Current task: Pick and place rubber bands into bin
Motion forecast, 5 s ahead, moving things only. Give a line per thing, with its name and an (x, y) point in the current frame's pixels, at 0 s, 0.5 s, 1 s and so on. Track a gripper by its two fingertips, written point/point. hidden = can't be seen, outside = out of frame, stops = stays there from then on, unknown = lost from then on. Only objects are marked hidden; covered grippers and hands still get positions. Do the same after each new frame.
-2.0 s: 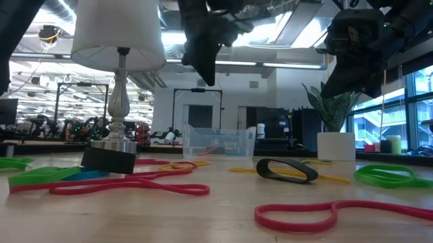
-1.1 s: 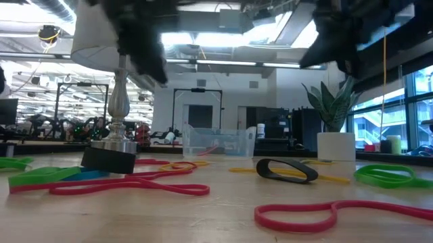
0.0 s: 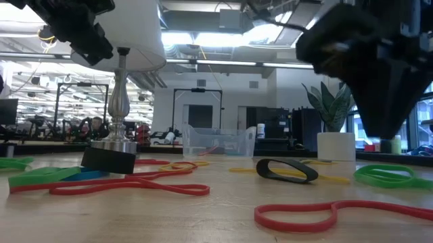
green rubber band: (385, 175) (385, 174) (378, 152) (295, 71) (238, 72) (218, 78) (223, 85) (230, 97) (229, 123) (229, 136) (230, 143)
robot's right gripper: (376, 141)/(389, 142) (394, 178)/(408, 176) (378, 149)/(378, 149) (295, 72)/(296, 72) (240, 74)/(241, 74) (218, 79)/(219, 79) (225, 86)/(225, 86) (229, 96)/(230, 96) (225, 124)/(226, 124) (226, 128)/(230, 128) (226, 128)/(232, 130)

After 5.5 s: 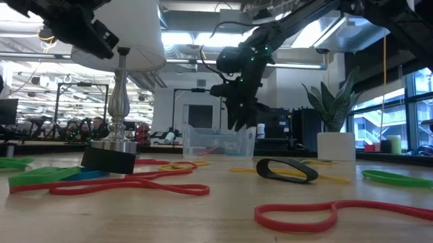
wide black rubber band: (108, 161) (108, 161) (108, 161) (108, 161) (108, 161) (108, 161) (108, 161) (112, 149) (121, 120) (129, 90) (195, 44)
robot's left gripper: (111, 57)/(110, 57) (112, 55)/(111, 55) (114, 51)/(113, 51) (122, 42)/(121, 41) (142, 32)/(142, 32) (155, 9)/(155, 9) (140, 41)/(140, 40) (133, 110)/(127, 107) (110, 161)/(104, 162) (126, 109)/(126, 108) (204, 37)/(204, 37)
robot's right gripper: (228, 129)/(234, 131) (228, 90)/(234, 93) (276, 48)/(283, 54) (313, 62)/(321, 73) (331, 57)/(334, 69) (390, 62)/(383, 71) outside outside outside outside (412, 111)/(411, 112)

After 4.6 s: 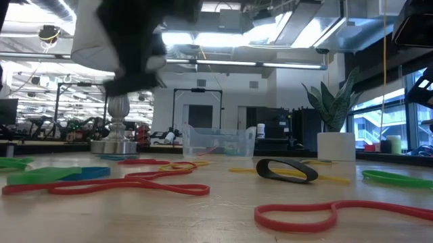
wide black rubber band: (131, 84) (211, 34) (213, 84) (212, 124) (208, 145) stops
robot's left gripper: (138, 87)/(138, 87) (212, 40)/(212, 40) (216, 86)/(216, 86) (207, 133)/(207, 133) (204, 137)/(208, 137) (217, 90)/(219, 89) (232, 69)/(232, 69) (204, 101)/(204, 101) (156, 75)/(156, 75) (119, 67)/(119, 67) (100, 59)/(100, 59)
robot's right gripper: outside (409, 112)/(409, 112) (364, 116)/(364, 116) (333, 112)/(334, 113) (327, 113)/(328, 114) (330, 116)/(330, 117) (329, 115)/(329, 116) (332, 104)/(332, 104) (362, 63)/(362, 63) (402, 94)/(402, 94) outside

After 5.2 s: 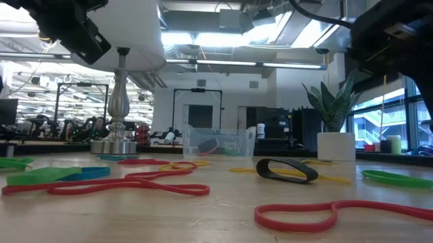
thin blue rubber band: hidden hidden hidden (429, 171) (315, 95) (241, 77) (212, 108) (199, 137) (197, 147) (197, 151) (197, 151)
robot's left gripper: (98, 54)/(98, 54) (83, 52)/(83, 52) (72, 46)/(72, 46) (73, 44)/(73, 44) (88, 40)/(88, 39) (116, 49)/(116, 49) (125, 57)/(125, 57) (127, 58)/(127, 58) (129, 60)/(129, 60) (129, 60)/(129, 60) (124, 59)/(124, 59)
robot's right gripper: outside outside outside outside (312, 66)/(312, 66) (240, 64)/(240, 64) (208, 97)/(208, 97) (198, 129)/(198, 129) (200, 136)/(201, 136) (202, 130)/(207, 132) (216, 109)/(219, 110)

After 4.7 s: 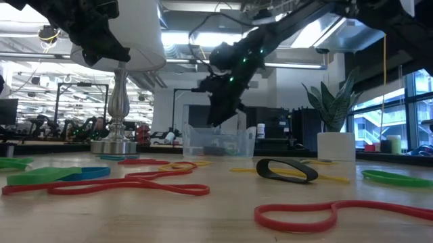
green rubber band: (12, 166) (12, 166) (12, 166) (12, 166) (36, 147) (65, 123) (94, 99) (196, 78) (216, 120) (231, 142) (234, 148)
robot's left gripper: (129, 60)/(129, 60) (121, 61)/(121, 61) (121, 73)/(121, 73) (78, 109)/(78, 109) (11, 147)/(3, 149) outside (100, 94)/(100, 94) (201, 73)/(201, 73) (220, 122)/(220, 122) (233, 143)/(233, 143) (237, 133)/(240, 133)
robot's right gripper: (209, 123)/(214, 125) (231, 102)/(231, 102) (311, 100)/(311, 101) (368, 98)/(368, 98) (371, 96)/(370, 97) (376, 96)/(375, 97) (380, 94)/(380, 94) (373, 93)/(373, 94) (357, 92)/(357, 93) (353, 92)/(354, 93) (350, 92)/(351, 93)

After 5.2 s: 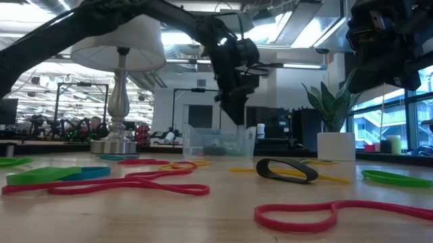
robot's left gripper: (238, 124)/(241, 125) (227, 113)/(229, 112) (258, 95)/(258, 95) (264, 91)/(264, 91) (223, 110)/(223, 110) (131, 88)/(131, 88) (114, 75)/(113, 75) (114, 74)/(114, 74) stops
robot's right gripper: (351, 92)/(351, 93) (356, 93)/(356, 94) (358, 95)/(358, 96) (357, 87)/(357, 88) (369, 83)/(369, 84) outside outside outside outside outside (358, 7)/(358, 7)

